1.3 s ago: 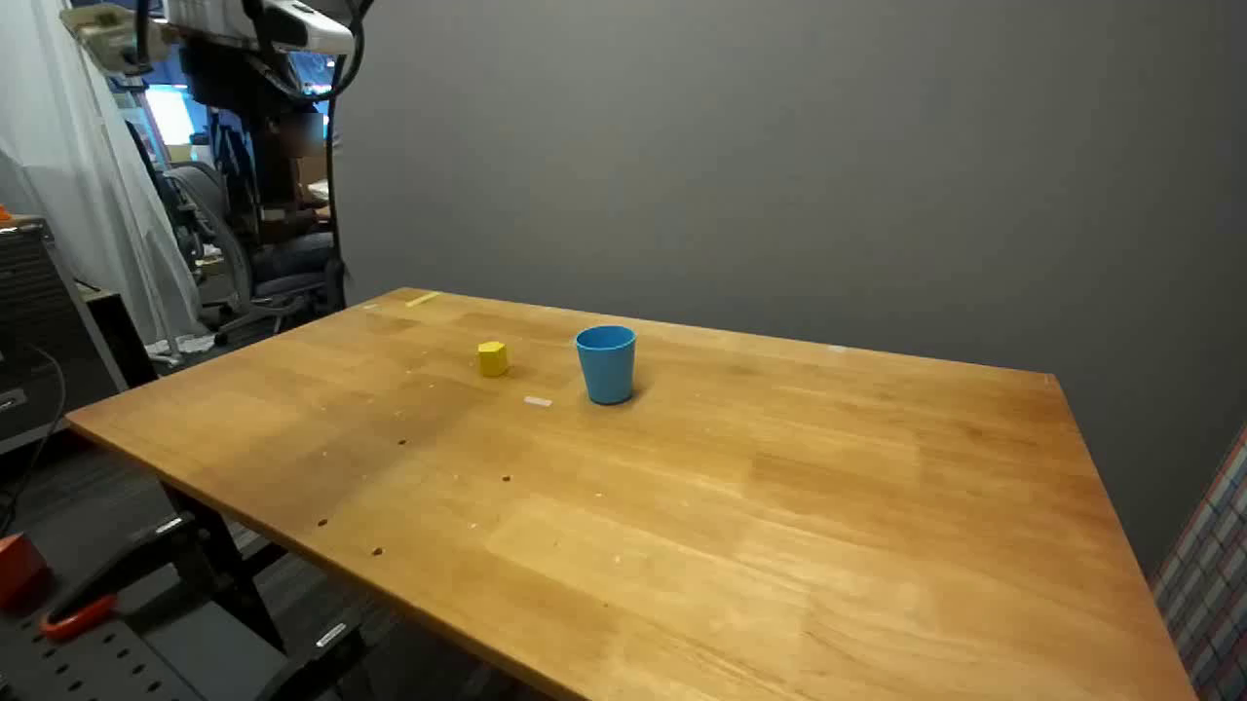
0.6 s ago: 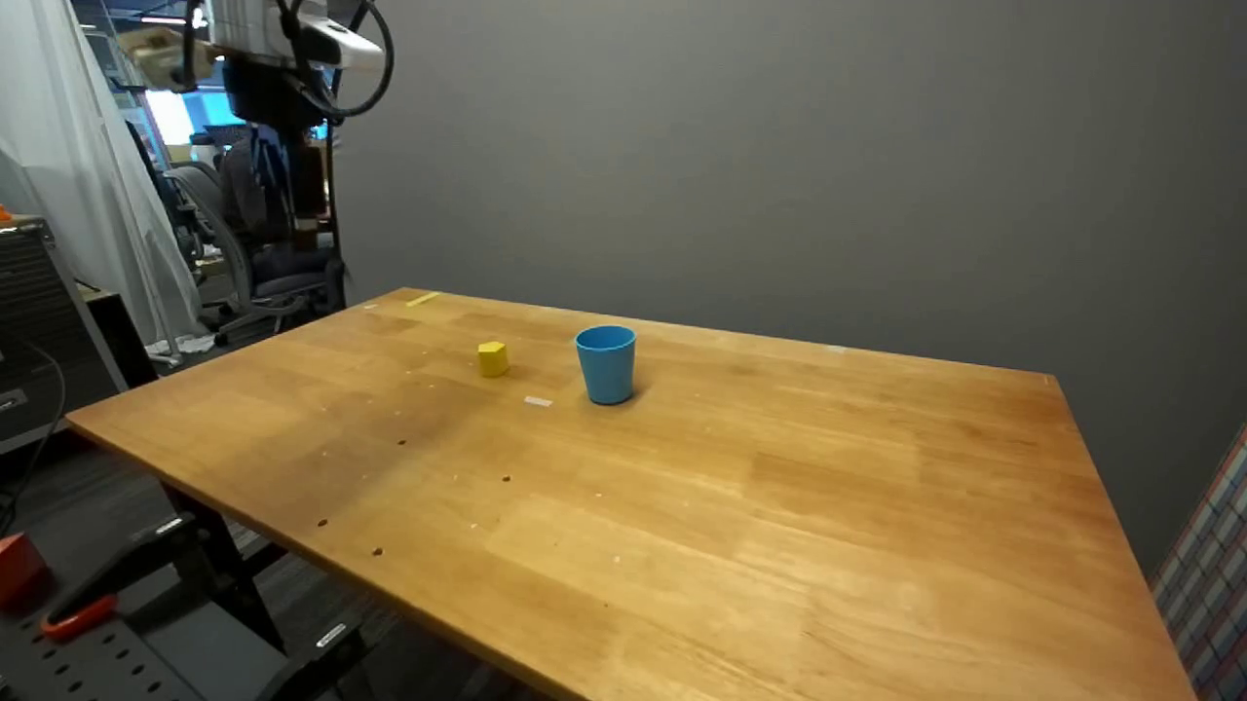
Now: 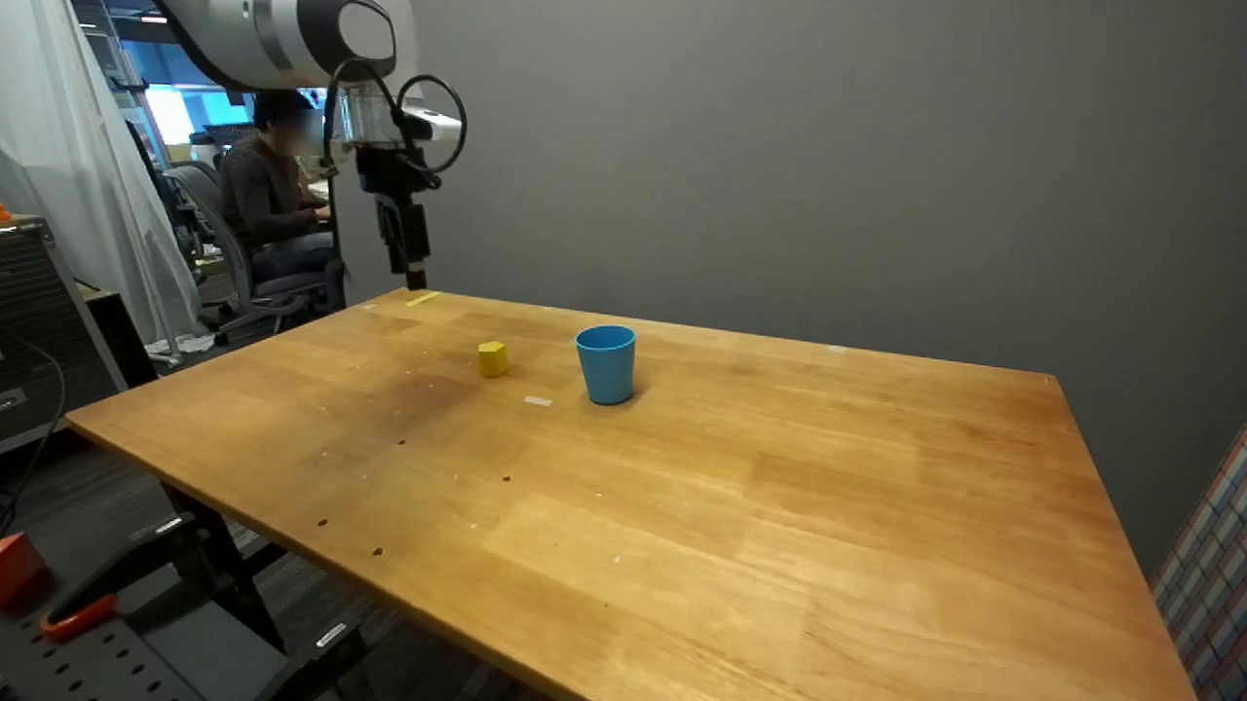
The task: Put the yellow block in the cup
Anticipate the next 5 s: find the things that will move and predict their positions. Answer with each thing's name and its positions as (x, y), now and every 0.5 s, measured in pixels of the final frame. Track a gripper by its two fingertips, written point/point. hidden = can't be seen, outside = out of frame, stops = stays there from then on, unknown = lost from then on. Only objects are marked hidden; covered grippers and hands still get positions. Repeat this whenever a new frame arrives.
yellow block: (493, 358) (493, 358) (493, 358) (491, 358) (512, 302) (534, 276) (562, 286) (585, 296) hidden hidden hidden
gripper: (417, 288)/(401, 274) (469, 331)/(457, 319) (504, 359)/(494, 345) (496, 371)/(493, 363) (519, 317)/(521, 309) (534, 289)/(544, 282) (561, 308)/(578, 301) (580, 315)/(599, 307) (568, 311)/(605, 297) (517, 262)/(539, 249) (452, 192)/(455, 190)

